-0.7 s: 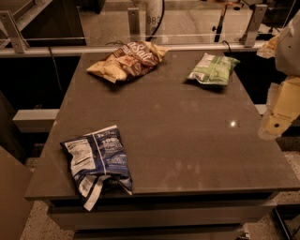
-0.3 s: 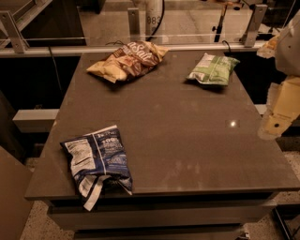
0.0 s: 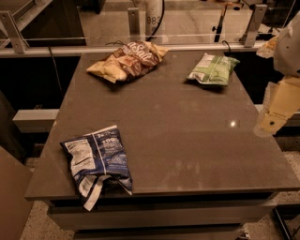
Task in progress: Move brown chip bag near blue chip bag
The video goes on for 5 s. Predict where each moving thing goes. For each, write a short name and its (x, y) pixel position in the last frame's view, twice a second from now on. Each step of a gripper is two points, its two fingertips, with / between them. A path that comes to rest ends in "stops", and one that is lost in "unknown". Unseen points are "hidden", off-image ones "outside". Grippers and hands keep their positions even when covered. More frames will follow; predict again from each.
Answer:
robot gripper: (260, 134)/(258, 53) (237, 125)/(238, 50) (224, 121)/(228, 49) (211, 117)/(220, 49) (190, 109)/(202, 46) (173, 103)/(185, 44) (162, 104)/(174, 47) (147, 102)/(161, 47) (136, 99)/(151, 49) (133, 94)/(148, 46) (131, 91)/(144, 45)

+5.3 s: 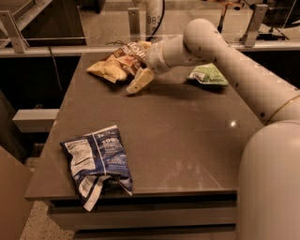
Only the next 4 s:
brown chip bag: (128, 62) (126, 62) (122, 62) (117, 62) (113, 63) (108, 64) (101, 66) (93, 69) (99, 71)
robot gripper: (129, 90)/(142, 45) (126, 87)/(137, 49) (123, 78)/(128, 55) (122, 75)/(124, 52) (121, 71)/(120, 49) (119, 69)/(116, 47) (115, 71)/(110, 46) (111, 73)/(105, 46) (117, 77)/(112, 48)

